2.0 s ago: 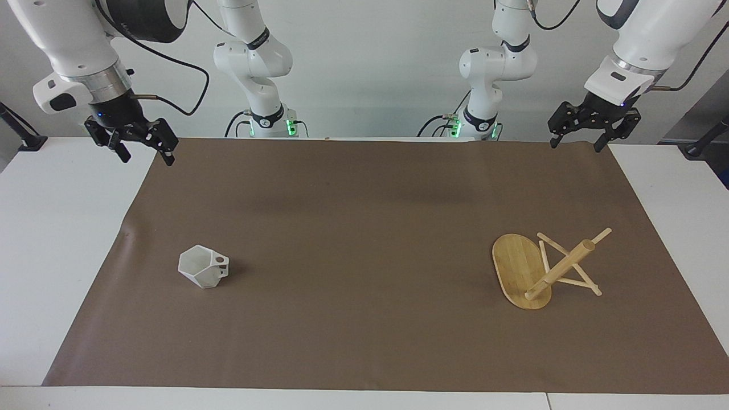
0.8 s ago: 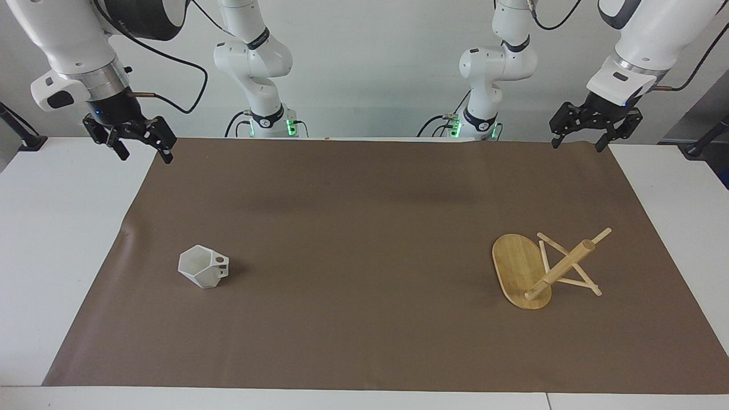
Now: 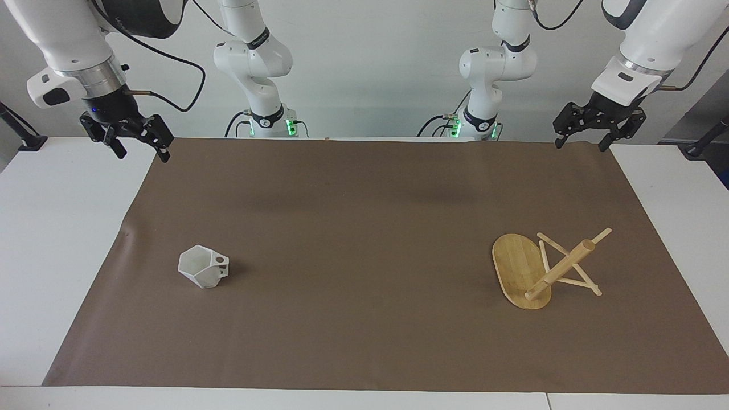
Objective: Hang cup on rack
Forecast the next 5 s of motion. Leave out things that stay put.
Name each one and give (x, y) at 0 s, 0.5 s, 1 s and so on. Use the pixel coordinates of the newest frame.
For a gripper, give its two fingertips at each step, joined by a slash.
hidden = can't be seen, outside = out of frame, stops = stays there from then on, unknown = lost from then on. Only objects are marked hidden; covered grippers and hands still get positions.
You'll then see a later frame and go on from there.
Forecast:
robot's left gripper: (560, 145)/(601, 148) (560, 145)/(601, 148) (560, 145)/(601, 148) (560, 145)/(601, 148) (560, 145)/(601, 148) (560, 145)/(601, 148) (560, 145)/(601, 148) (560, 145)/(601, 148) (558, 145)/(599, 148) (551, 158)/(590, 161) (546, 163)/(573, 157)
robot's right gripper: (124, 156)/(165, 159) (124, 156)/(164, 159) (124, 156)/(164, 159) (124, 156)/(164, 159) (119, 172)/(159, 176) (129, 204)/(168, 208) (140, 229)/(176, 233) (147, 244)/(183, 248) (149, 245)/(184, 249) (158, 254)/(193, 257) (161, 261)/(196, 264)

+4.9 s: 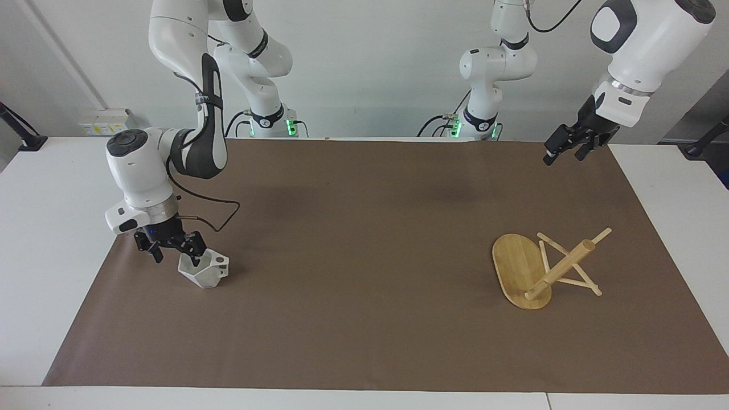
white hexagonal cup: (203, 266) (203, 266) (203, 266) (203, 267) (202, 268) (203, 268) (211, 264) (270, 252) (338, 225) (378, 199) (397, 190)
robot's left gripper: (548, 162)/(578, 158) (530, 157)/(550, 146) (528, 154)/(547, 142) (525, 162)/(528, 141) (516, 171)/(507, 146) (512, 172)/(498, 146) (503, 174)/(487, 147) (481, 186)/(466, 157) (462, 189)/(447, 159) (446, 205)/(433, 174) (432, 210)/(419, 180)
robot's right gripper: (161, 261)/(196, 264) (164, 262)/(194, 265) (171, 265)/(189, 266) (176, 266)/(185, 266) (179, 266)/(184, 267) (181, 266)/(183, 266) (188, 263)/(189, 263) (245, 254)/(246, 254) (321, 228)/(322, 228) (356, 203)/(357, 202) (373, 194)/(374, 194)

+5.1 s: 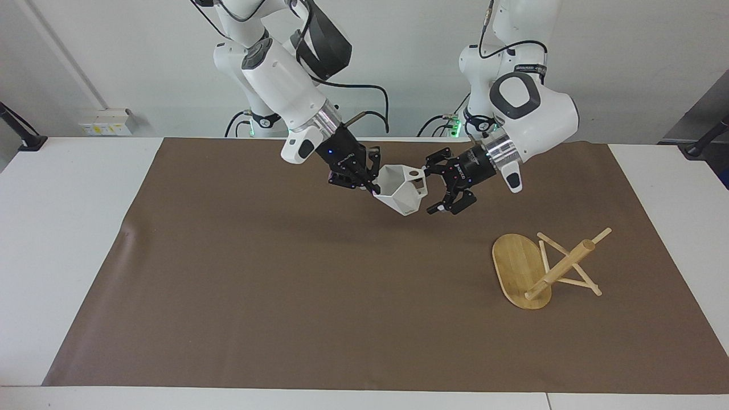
white hexagonal cup: (400, 189) (417, 183) (418, 183) (418, 183) (418, 183) (417, 183) (414, 180) (414, 180) (419, 182) (437, 191) (462, 216)
robot's left gripper: (428, 211)/(416, 181) (426, 213)/(414, 183) (432, 211)/(419, 181) (433, 211)/(421, 181) (428, 208)/(419, 185) (428, 208)/(419, 186) (422, 205)/(414, 184) (422, 205)/(414, 184) (427, 206)/(421, 185) (449, 211)/(439, 188) (477, 227)/(459, 206)
robot's right gripper: (376, 193)/(377, 193) (393, 187)/(395, 187) (395, 188)/(396, 187) (395, 188)/(396, 187) (394, 188)/(396, 187) (394, 188)/(396, 187) (387, 191)/(403, 184) (380, 192)/(407, 179) (375, 192)/(408, 176) (361, 197)/(395, 181) (299, 221)/(333, 209)

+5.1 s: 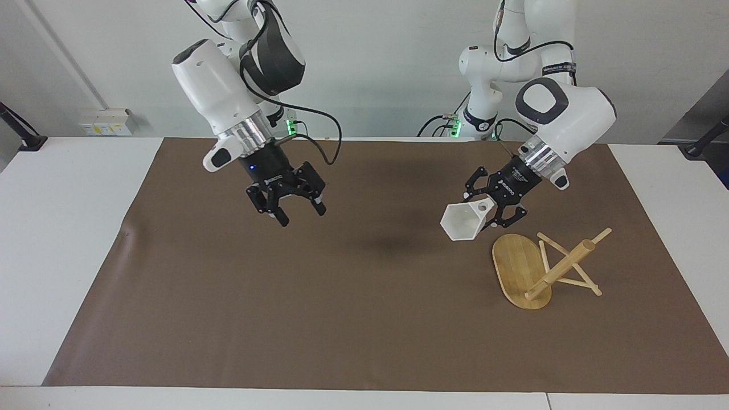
white hexagonal cup: (466, 220) (480, 230) (491, 231) (505, 235) (514, 240) (518, 246) (525, 251) (529, 253) (534, 255) (538, 257) (542, 261)
robot's left gripper: (481, 230)/(462, 210) (491, 237)/(470, 219) (506, 238)/(483, 221) (520, 240)/(496, 224) (527, 245)/(502, 229) (530, 250)/(504, 236) (535, 253)/(508, 240) (537, 255)/(510, 243) (540, 256)/(514, 244) (544, 256)/(517, 245) (552, 257)/(524, 246)
robot's right gripper: (286, 224)/(320, 214) (231, 236)/(264, 231) (163, 220)/(201, 217) (143, 203)/(179, 203) (145, 192)/(182, 193) (151, 177)/(188, 177) (152, 165)/(190, 164) (152, 154)/(190, 153) stops

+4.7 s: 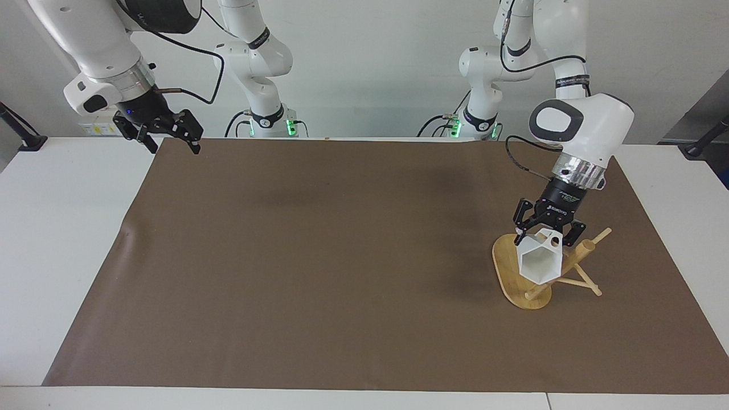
robot's left gripper: (546, 257)/(519, 245) (557, 256)/(522, 242) (555, 255)/(519, 240) (567, 244)/(530, 227) (571, 223)/(535, 204) (568, 208)/(537, 185) (565, 201)/(553, 176) (555, 192)/(570, 178) (558, 175)/(592, 171) (565, 151)/(604, 149) (568, 157)/(609, 156)
robot's right gripper: (156, 150)/(196, 151) (156, 150)/(195, 151) (155, 150)/(195, 151) (153, 151)/(192, 153) (144, 151)/(185, 154) (120, 155)/(163, 159) (118, 155)/(161, 159) (116, 155)/(159, 159) (118, 155)/(161, 159) (123, 156)/(166, 159) (125, 156)/(168, 159)

